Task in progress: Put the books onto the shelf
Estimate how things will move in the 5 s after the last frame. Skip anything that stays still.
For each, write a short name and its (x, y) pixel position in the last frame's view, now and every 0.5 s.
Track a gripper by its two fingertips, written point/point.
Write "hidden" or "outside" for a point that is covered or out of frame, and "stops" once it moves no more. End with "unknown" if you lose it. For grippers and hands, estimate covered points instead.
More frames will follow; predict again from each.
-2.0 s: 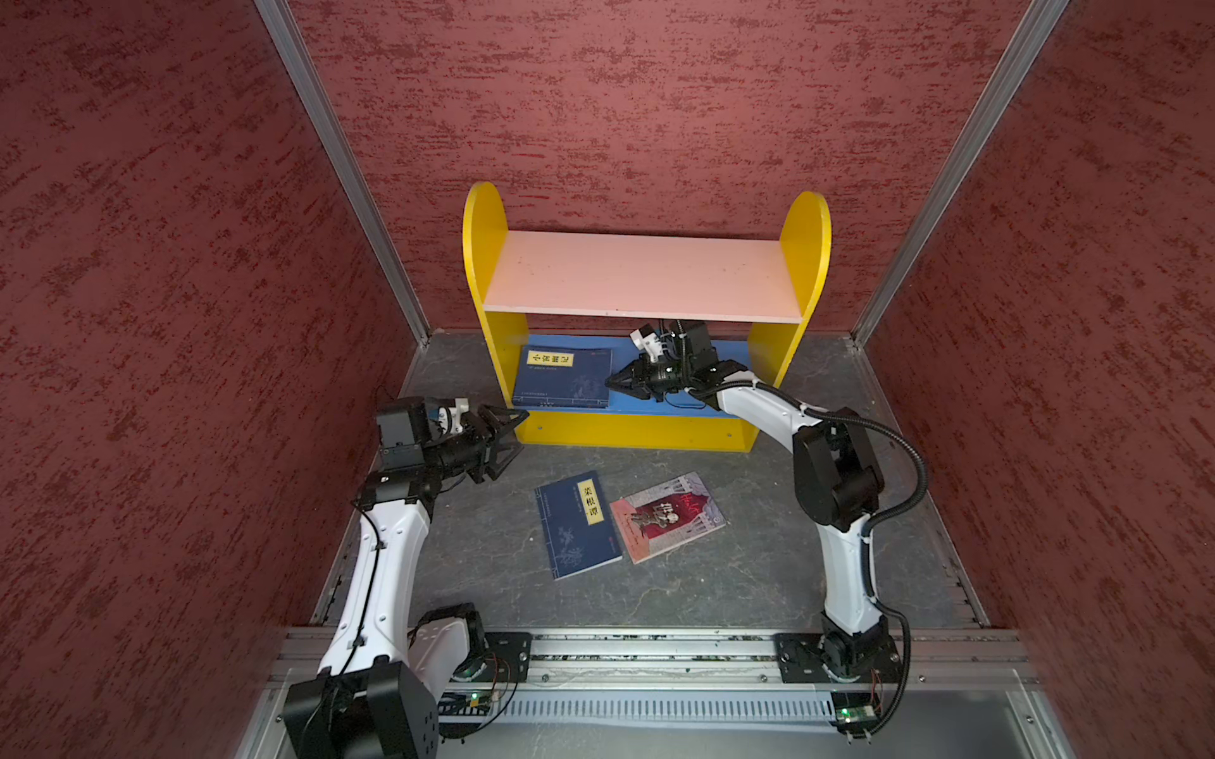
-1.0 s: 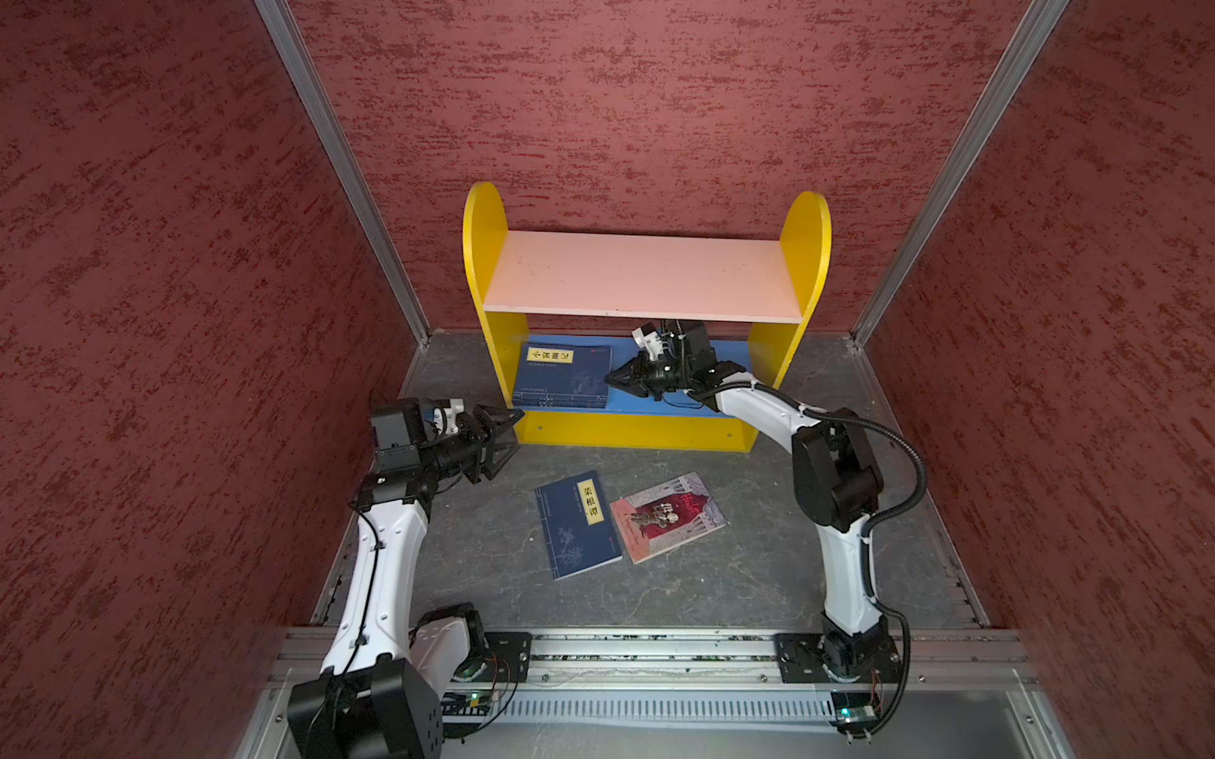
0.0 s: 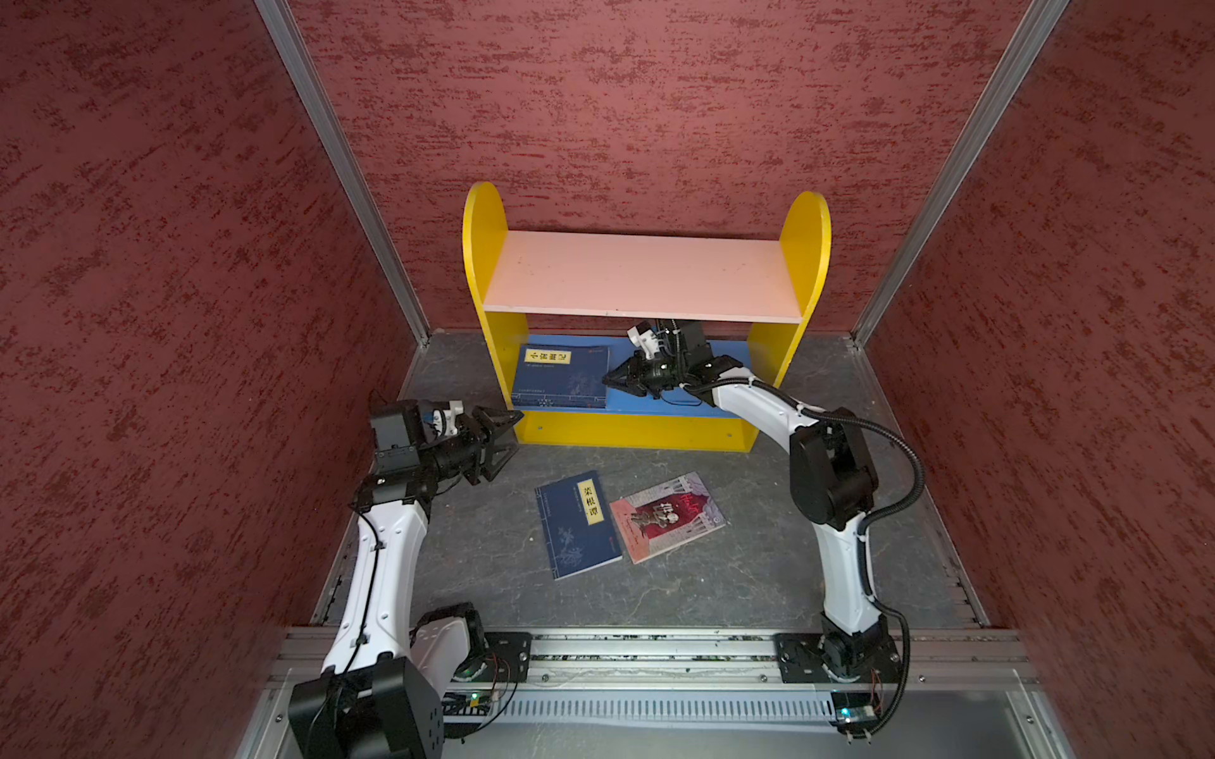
robot's left gripper: (517, 444)/(521, 415) (516, 444)/(520, 414) (516, 450)/(521, 420) (506, 480)/(519, 449) (522, 513)/(549, 489) (530, 526)/(561, 506) (537, 529)/(568, 511) (535, 529)/(567, 512) (535, 530)/(568, 514) (543, 528)/(575, 511) (545, 530)/(577, 512)
robot's right gripper: (604, 380)/(606, 380) (603, 374)/(610, 379) (613, 382)/(621, 387) (655, 429)/(664, 433) (626, 502)/(640, 502) (611, 522)/(627, 522) (600, 516)/(616, 516) (599, 518)/(615, 518) stops

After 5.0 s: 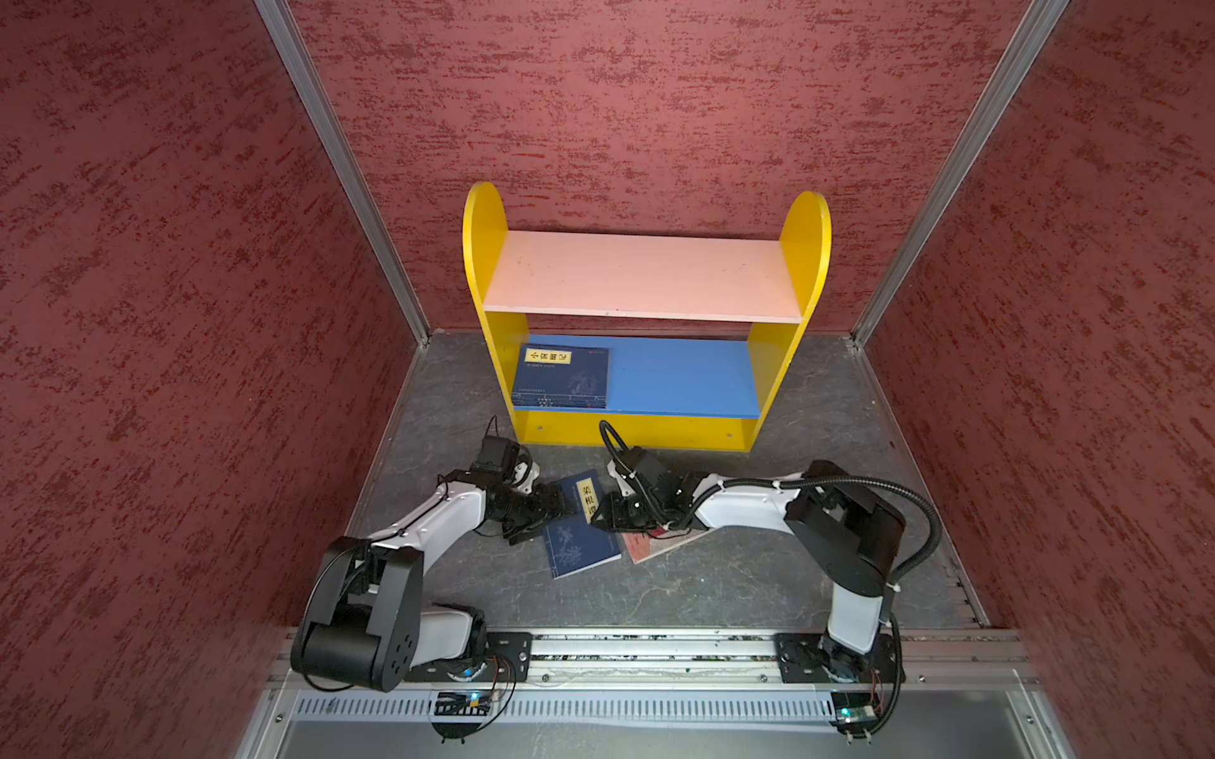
robot's left gripper: (545, 530)/(577, 513) (549, 524)/(578, 505) (551, 522)/(577, 500) (550, 522)/(576, 499) (547, 520)/(570, 497) (543, 513)/(566, 491) (544, 514)/(568, 492) (533, 510)/(557, 486) (544, 512)/(563, 489) (550, 482)/(552, 480) (549, 480)/(551, 478)

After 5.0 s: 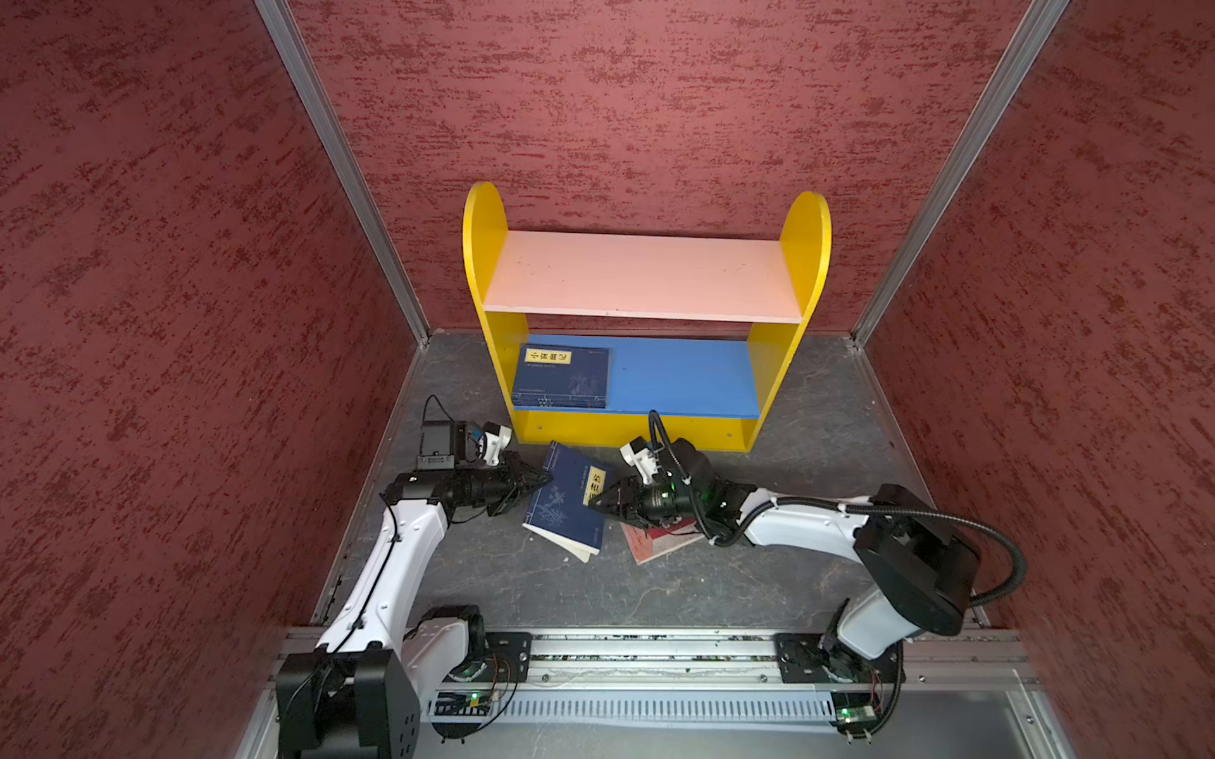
dark blue book with yellow label: (570, 499) (568, 499) (555, 462) (545, 436) (541, 425) (539, 421) (539, 423) (537, 430) (549, 444) (562, 457) (565, 467)
robot's left gripper: (549, 480)/(551, 478) (547, 480)/(549, 478) (529, 444)/(532, 443) (512, 426)/(514, 424) (507, 416)/(509, 414) (506, 414)/(508, 412) (507, 417)/(508, 415) (506, 424)/(508, 422) (505, 436)/(510, 427) (506, 454)/(522, 436) (532, 460)/(535, 453)
robot's right gripper: (590, 503)/(601, 509) (619, 483)/(630, 490) (608, 496)/(618, 505) (574, 500)/(581, 508) (558, 485)/(561, 496) (556, 477)/(556, 490) (561, 465)/(556, 478) (563, 453)/(558, 463) (563, 455)/(562, 457) (590, 464)/(590, 466) (603, 478)/(604, 479)

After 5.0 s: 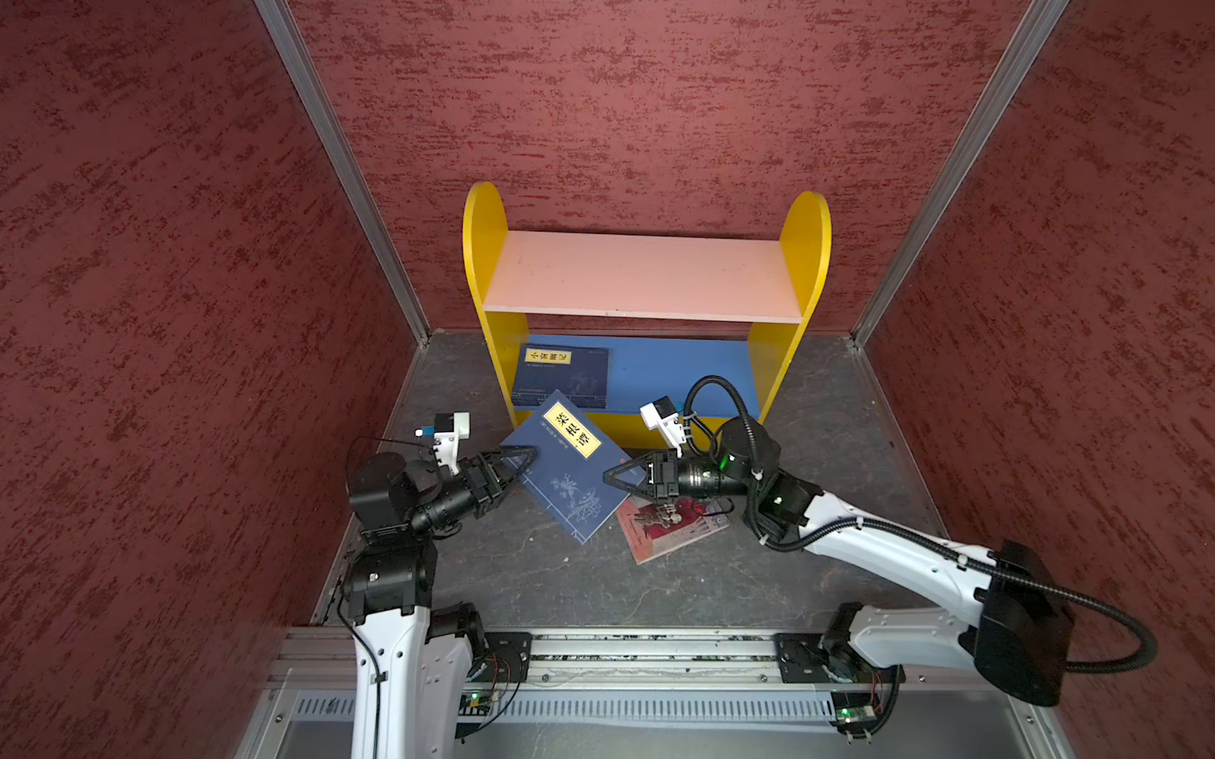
dark blue book with yellow label: (566, 467) (560, 466) (537, 423) (535, 418) (534, 415) (534, 414) (543, 409) (571, 393) (585, 386) stops
robot's left gripper: (532, 460)/(535, 452) (532, 458)/(533, 456) (507, 424)/(507, 422) (504, 419)/(504, 416) (507, 416)/(508, 413) (505, 416)/(505, 413) (502, 429)/(506, 411) (488, 447)/(497, 418) stops
robot's right gripper: (604, 479)/(604, 480) (605, 473)/(608, 477) (613, 458)/(618, 468) (600, 440)/(600, 453) (585, 427)/(583, 441) (572, 422)/(572, 423) (579, 413)/(579, 414) (612, 397)/(613, 398) (616, 388)/(617, 390) (623, 379)/(623, 380) (618, 374)/(618, 375)

